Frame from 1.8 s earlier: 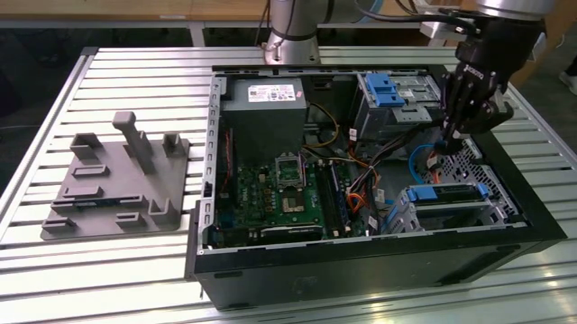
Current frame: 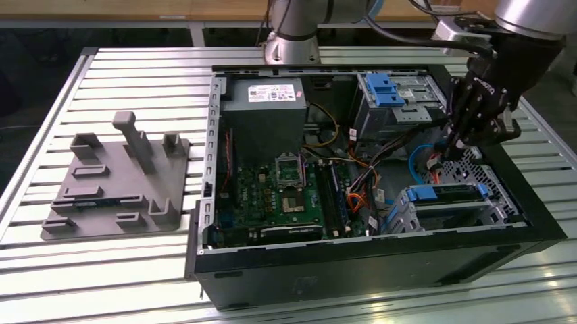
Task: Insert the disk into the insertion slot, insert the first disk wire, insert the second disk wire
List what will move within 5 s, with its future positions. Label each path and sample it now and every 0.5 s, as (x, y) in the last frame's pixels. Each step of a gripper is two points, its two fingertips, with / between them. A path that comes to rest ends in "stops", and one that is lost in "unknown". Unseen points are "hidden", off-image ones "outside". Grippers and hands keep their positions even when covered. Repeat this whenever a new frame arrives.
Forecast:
gripper: (449, 156)/(450, 159) (445, 151)/(447, 155) (448, 154)/(450, 158) (453, 161)/(455, 165) (455, 161)/(457, 165) (458, 161)/(460, 164) (458, 161)/(460, 164) (457, 157)/(458, 161) (457, 157)/(458, 161) (460, 158)/(462, 161) (461, 160)/(462, 163)

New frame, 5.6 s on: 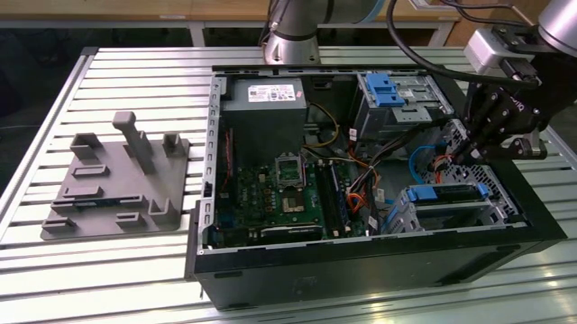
black SATA power connector with colored wires: (454, 159) (454, 160) (456, 164) (458, 168) (458, 170) (459, 172) (460, 174) (460, 176) stops
gripper: (461, 160)/(462, 164) (461, 161)/(463, 165) (462, 162)/(464, 166) (465, 169)/(467, 173) (466, 172)/(468, 176) (467, 174)/(469, 178) (467, 176)/(469, 180) (468, 177)/(470, 182) stops

